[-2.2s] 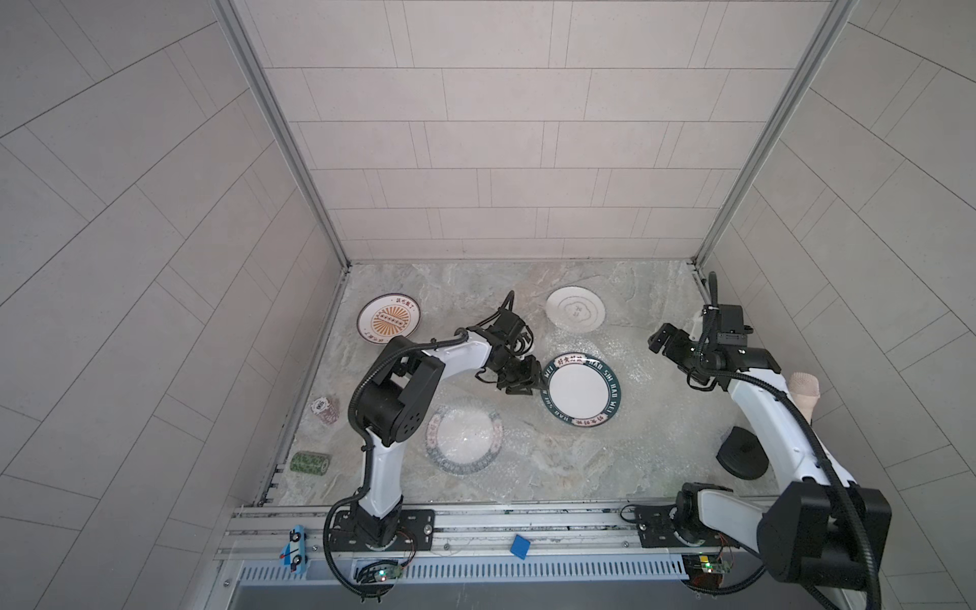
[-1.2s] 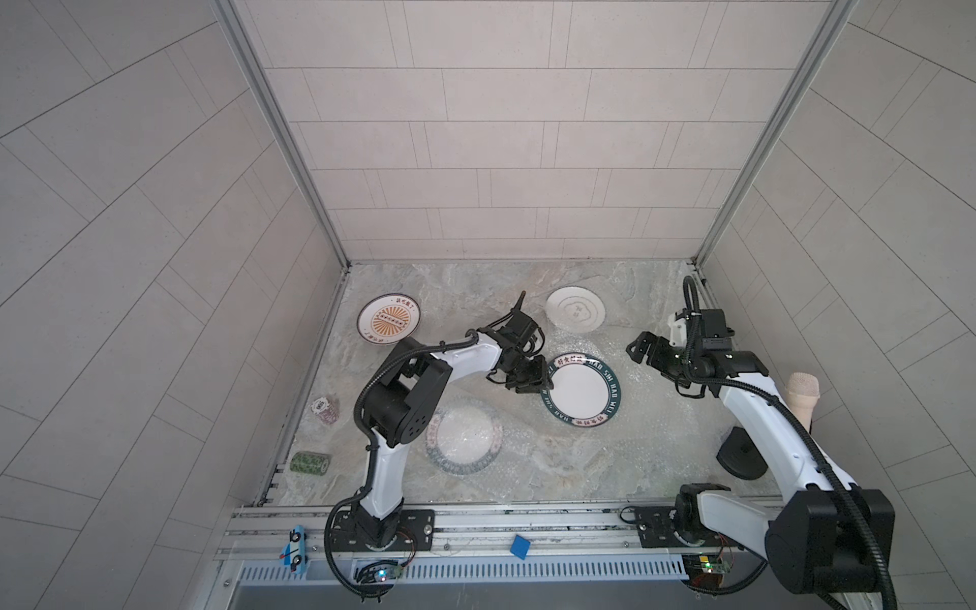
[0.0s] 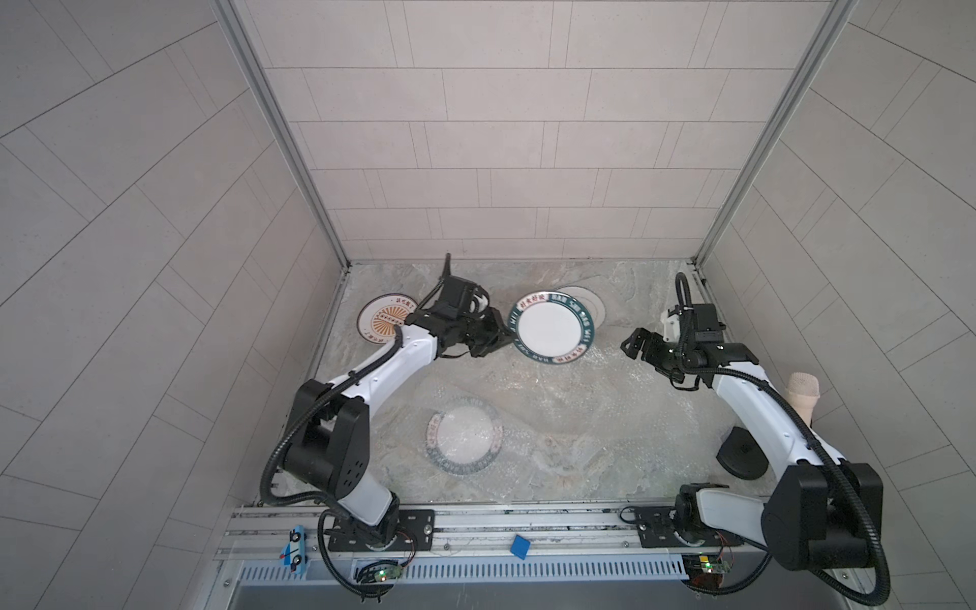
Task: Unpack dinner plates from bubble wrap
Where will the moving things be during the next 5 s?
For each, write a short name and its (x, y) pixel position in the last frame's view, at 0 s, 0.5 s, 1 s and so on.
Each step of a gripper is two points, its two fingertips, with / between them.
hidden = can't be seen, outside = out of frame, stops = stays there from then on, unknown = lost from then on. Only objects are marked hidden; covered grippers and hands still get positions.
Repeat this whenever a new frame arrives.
white plate with dark green lettered rim: (551, 326) (415, 302) (401, 308) (390, 313) stops
left gripper: (512, 339)/(512, 331) (396, 328)/(395, 319) (385, 336)/(383, 327) (379, 344)/(376, 334) (395, 347)/(387, 333) (412, 351)/(399, 332) (414, 355)/(403, 338) (412, 361)/(404, 344) (415, 362)/(408, 344) (468, 338)/(462, 323) (597, 335)/(589, 322)
right gripper: (622, 351)/(630, 337) (583, 363)/(589, 348) (577, 365)/(584, 349) (573, 366)/(579, 350) (569, 365)/(576, 349) (566, 365)/(574, 348) (565, 365)/(572, 350) (564, 365)/(571, 350) (566, 362)/(575, 346) (592, 342)/(602, 326) (644, 320)/(653, 304)

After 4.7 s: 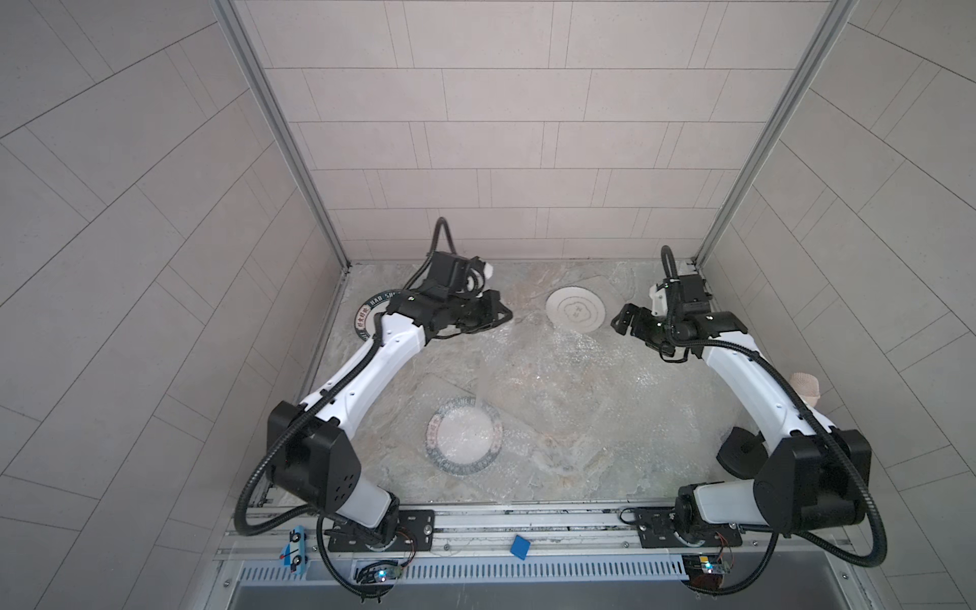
smaller white plate with patterned green rim: (464, 436) (464, 436) (464, 436) (464, 436) (464, 436) (464, 436) (465, 435) (474, 426) (505, 395) stops
clear bubble wrap sheet: (467, 436) (467, 436) (467, 436) (467, 436) (467, 436) (467, 436) (468, 435) (477, 428) (507, 407) (508, 398) (508, 397)
left gripper: (511, 317)/(505, 308) (654, 346)/(645, 331) (663, 363)/(651, 345) (590, 354)/(580, 337) (490, 386)/(478, 367) (455, 411)/(443, 393) (451, 435)/(444, 420) (452, 434)/(455, 424) (475, 383)/(481, 373) (481, 383)/(484, 374) (490, 397)/(489, 389)
right gripper: (613, 326)/(622, 311) (665, 316)/(674, 299) (668, 314)/(677, 297) (622, 317)/(631, 302) (588, 351)/(595, 335) (586, 359)/(592, 342) (594, 350)/(600, 333) (593, 343)/(599, 326) (567, 362)/(569, 343) (534, 385)/(532, 365) (520, 402)/(515, 384)

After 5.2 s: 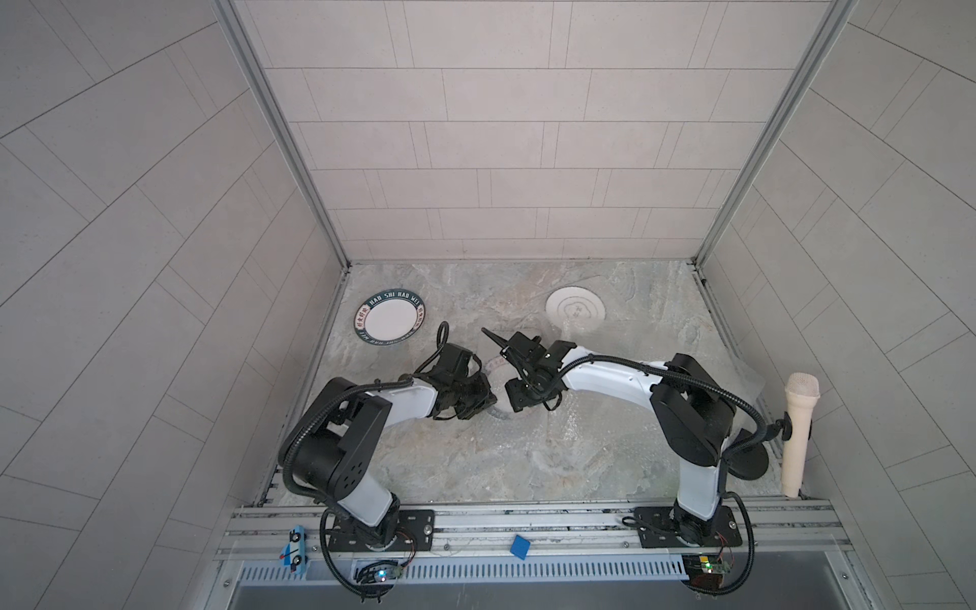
right gripper: (514, 409)/(508, 392) (517, 407)/(511, 390) (517, 407)/(511, 390) (517, 403)/(511, 386) (517, 400)/(511, 381) (518, 401)/(511, 383) (518, 406)/(511, 387) (538, 387)/(533, 369) (551, 378)/(548, 359) (548, 378)/(546, 360) (535, 383)/(532, 367)

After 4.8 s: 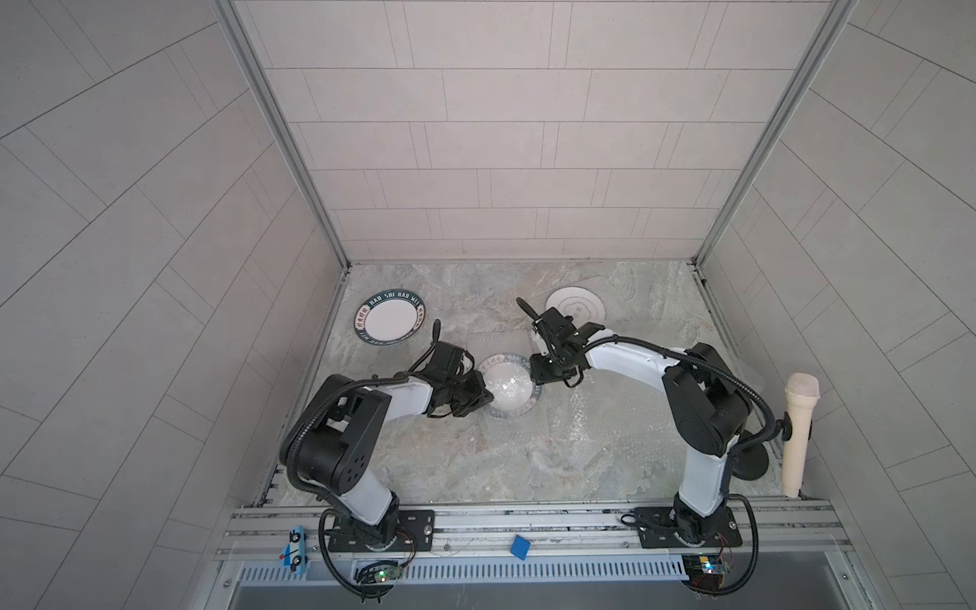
smaller white plate with patterned green rim: (506, 384) (506, 384) (505, 386) (503, 386) (503, 386) (512, 367) (521, 348) (529, 329) (546, 332) (563, 334) (527, 363)
clear bubble wrap sheet: (506, 390) (506, 390) (506, 390) (505, 390) (505, 390) (512, 372) (520, 354) (528, 335) (537, 335) (546, 335) (515, 367)
left gripper: (493, 400)/(491, 393) (494, 400)/(493, 392) (497, 398)/(494, 390) (482, 372)/(465, 354) (494, 392)/(482, 371) (493, 383)/(478, 363) (491, 374)/(474, 356) (490, 364)/(470, 349) (487, 356)/(470, 341) (485, 348)/(470, 332) (466, 354)/(461, 330)
right gripper: (535, 383)/(532, 366) (535, 383)/(532, 368) (534, 378)/(534, 371) (534, 378)/(534, 371) (534, 378)/(534, 371) (542, 360)/(542, 353) (550, 343)/(551, 336) (558, 325)/(560, 319) (576, 330)/(578, 324) (595, 335)/(596, 329) (555, 358)/(557, 352)

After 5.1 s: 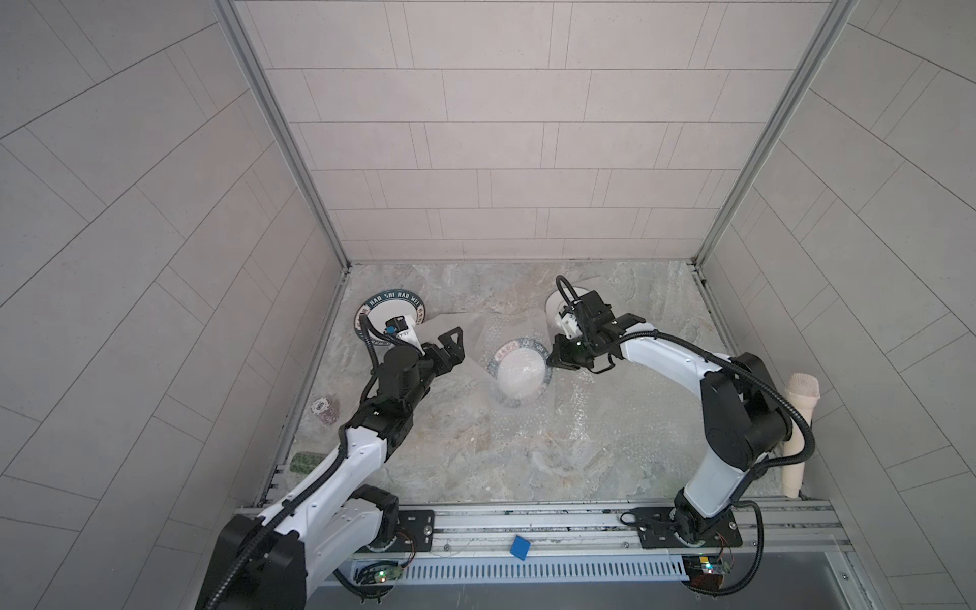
clear bubble wrap sheet: (509, 374) (500, 377) (499, 379) (521, 386) (558, 393) (595, 400) stops
left gripper: (462, 355)/(459, 329) (445, 364)/(432, 346) (439, 374)/(429, 360) (478, 383)/(471, 370) (550, 394)/(543, 380) (622, 404)/(616, 390) (629, 414)/(622, 401) (592, 423)/(582, 413) (555, 432)/(543, 425) (538, 434)/(526, 428) (535, 430)/(522, 425)
right gripper: (547, 363)/(549, 357) (537, 366)/(538, 360) (534, 370)/(536, 362) (554, 360)/(557, 350) (592, 340)/(596, 328) (629, 321)/(636, 306) (628, 324)/(635, 308) (603, 342)/(609, 325) (578, 360)/(582, 342) (567, 368)/(571, 350) (566, 368)/(570, 350)

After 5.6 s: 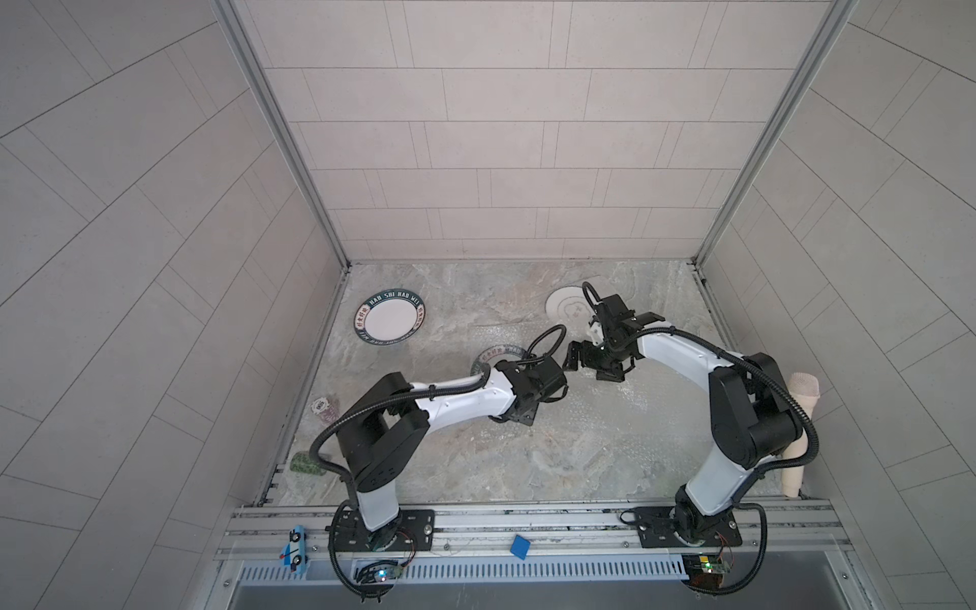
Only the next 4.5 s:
left gripper: (531, 425)/(518, 421) (490, 409)/(479, 407) (500, 415)/(488, 412) (543, 436)/(528, 430) (537, 435)/(515, 430) (531, 432)/(508, 430) (490, 406)/(471, 407) (470, 389)/(464, 375) (483, 369)/(465, 354) (483, 368)/(464, 352)
right gripper: (564, 369)/(569, 351) (562, 370)/(567, 352) (564, 369)/(568, 351) (567, 368)/(572, 348) (569, 371)/(573, 351) (569, 371)/(573, 351) (564, 368)/(569, 349) (532, 349)/(537, 331) (505, 342)/(508, 325) (496, 340)/(500, 323)

